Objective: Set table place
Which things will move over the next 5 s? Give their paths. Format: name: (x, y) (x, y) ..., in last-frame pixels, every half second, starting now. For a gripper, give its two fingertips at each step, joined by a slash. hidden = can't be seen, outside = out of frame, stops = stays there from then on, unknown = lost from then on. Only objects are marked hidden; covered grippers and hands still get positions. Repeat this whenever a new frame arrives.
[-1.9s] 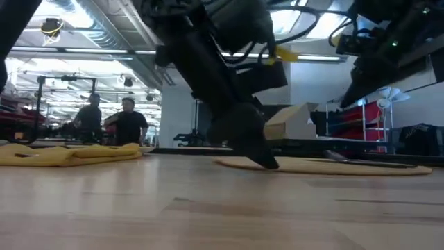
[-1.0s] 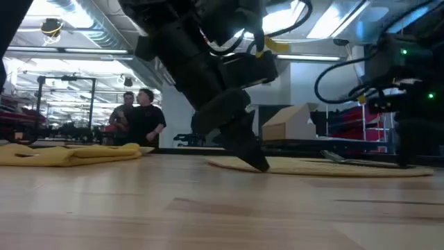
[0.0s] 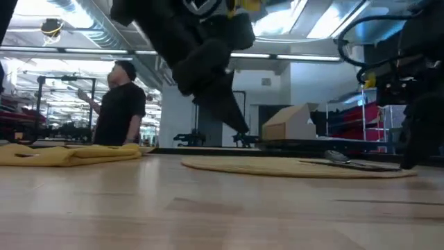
round woven placemat: (299, 167) (284, 167) (284, 168) (282, 170) stops
metal table knife: (349, 166) (338, 166) (341, 168) (344, 169) stops
left gripper: (245, 133)/(248, 130) (223, 159)/(226, 157) (212, 168)/(216, 166) (208, 171)/(211, 168) (208, 172)/(211, 169) (177, 147)/(180, 145) (144, 126)/(146, 125) (135, 142)/(137, 141) (131, 146)/(134, 144) stops
right gripper: (406, 169)/(401, 167) (397, 171)/(392, 168) (405, 173)/(399, 170) (418, 176)/(413, 172) (412, 160)/(402, 156) (395, 144)/(387, 140) (381, 133)/(376, 129) stops

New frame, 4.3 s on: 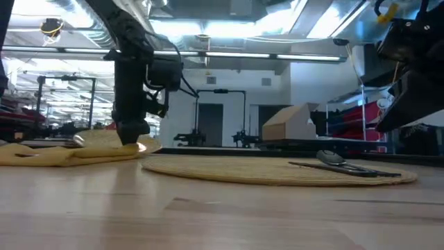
white plate with yellow rim: (117, 142) (122, 147) (124, 151) (125, 151) (122, 145) (151, 134) (187, 113) (210, 116) (228, 123) (237, 123) (241, 127)
yellow cloth napkin: (67, 155) (67, 155) (70, 155) (78, 154) stops
metal fork: (28, 155) (28, 155) (36, 155) (58, 156) (62, 156) stops
left gripper: (129, 148)/(132, 145) (132, 147)/(134, 144) (134, 148)/(137, 146) (135, 153)/(139, 151) (132, 146)/(135, 143) (157, 123)/(156, 119) (184, 96)/(180, 93) (204, 96)/(199, 93) (220, 101)/(215, 98) (229, 101)/(223, 98) (233, 105)/(227, 101)

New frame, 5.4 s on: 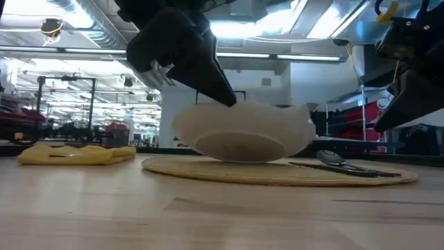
white plate with yellow rim: (243, 133) (240, 145) (237, 157) stops
yellow cloth napkin: (76, 155) (76, 155) (76, 155) (76, 155) (76, 155) (72, 156) (68, 158) (69, 158) (75, 159) (81, 159) (86, 159)
metal fork: (63, 156) (63, 156) (63, 156) (63, 156) (63, 156) (45, 157) (31, 159) (31, 159) (44, 158) (57, 158) (68, 159)
left gripper: (232, 106)/(227, 103) (219, 122)/(218, 118) (206, 138)/(209, 133) (154, 147)/(171, 141) (92, 153)/(126, 148) (87, 152)/(114, 149) (77, 150)/(96, 151) (46, 153)/(55, 152) (52, 154)/(59, 153) (59, 154)/(66, 153) (66, 154)/(72, 153)

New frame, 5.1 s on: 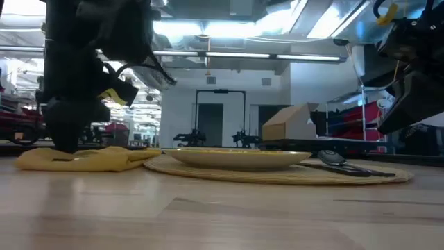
left gripper: (67, 153)/(73, 153) (67, 140)/(71, 138) (67, 137)/(74, 135) (68, 150)/(84, 147) (74, 151)/(85, 148) (82, 151)/(90, 148) (91, 149)/(95, 147) (100, 138)/(104, 137) (110, 114)/(114, 112) stops
right gripper: (383, 134)/(377, 130) (379, 122)/(375, 119) (388, 88)/(365, 84) (380, 87)/(363, 83) (380, 87)/(363, 83) (380, 87)/(363, 83) (380, 87)/(363, 83) (380, 87)/(363, 83) outside outside outside

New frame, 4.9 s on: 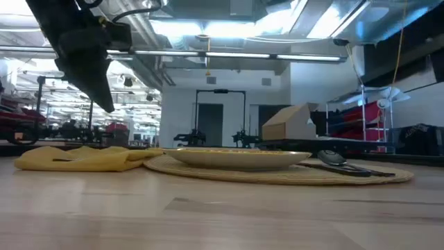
amber textured cup: hidden hidden hidden hidden hidden hidden (354, 90) (321, 108) (304, 120) (310, 131) (311, 132)
right gripper: outside outside outside outside outside outside (365, 73)/(360, 68) (331, 90)/(329, 86) (302, 110)/(305, 103) (310, 123)/(308, 116) (310, 124)/(308, 117)

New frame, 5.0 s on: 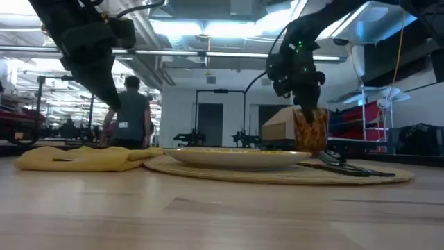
left gripper: (117, 110)/(121, 108) (117, 110)/(121, 108) (117, 110)/(121, 108) (117, 110)/(121, 108) (117, 98)/(121, 95) (89, 67)/(123, 68) (85, 91)/(115, 76) (102, 100)/(132, 83) (97, 101)/(132, 83) (90, 99)/(126, 85) (90, 90)/(127, 73)
right gripper: (310, 124)/(308, 117) (312, 126)/(309, 119) (311, 125)/(312, 119) (309, 123)/(318, 119) (302, 100)/(308, 97) (292, 68)/(277, 48) (297, 53)/(294, 26) (314, 51)/(332, 38) (340, 51)/(359, 78) (344, 66)/(364, 86) (339, 82)/(357, 91)

